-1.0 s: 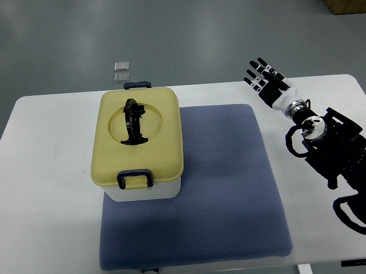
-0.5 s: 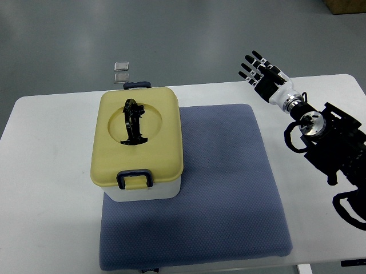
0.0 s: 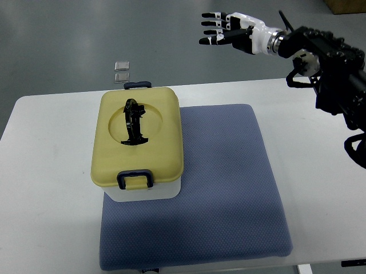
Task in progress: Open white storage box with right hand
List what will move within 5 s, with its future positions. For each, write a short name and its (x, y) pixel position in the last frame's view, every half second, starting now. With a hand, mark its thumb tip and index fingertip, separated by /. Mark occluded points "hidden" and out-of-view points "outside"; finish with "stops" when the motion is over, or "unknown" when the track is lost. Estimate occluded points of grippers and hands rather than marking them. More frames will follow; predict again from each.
yellow lid with black handle: (138, 136) (138, 136) (138, 136) (138, 136) (138, 136) (136, 127) (134, 115) (148, 103) (228, 95) (277, 116) (274, 134)
black and white robot hand: (200, 41)/(203, 15) (179, 75)/(158, 47) (157, 108)/(113, 79) (147, 117)/(98, 87) (141, 120)/(92, 89) (141, 107)/(101, 85) (142, 91)/(115, 79) (159, 74)/(142, 72) (237, 65)/(222, 65) (286, 96)/(271, 95) (282, 118)/(268, 117)

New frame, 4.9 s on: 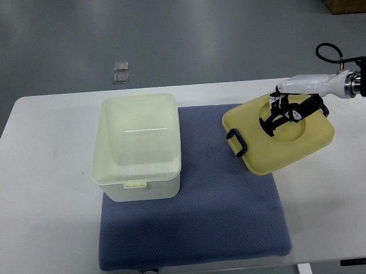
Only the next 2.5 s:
yellow lid with black handle: (278, 132) (258, 145) (238, 158) (234, 163) stops
black and white robot hand: (287, 116)/(273, 115) (263, 128)/(249, 129) (239, 141)/(225, 143) (242, 140)/(214, 117) (247, 86)/(240, 51) (260, 55)/(262, 31)

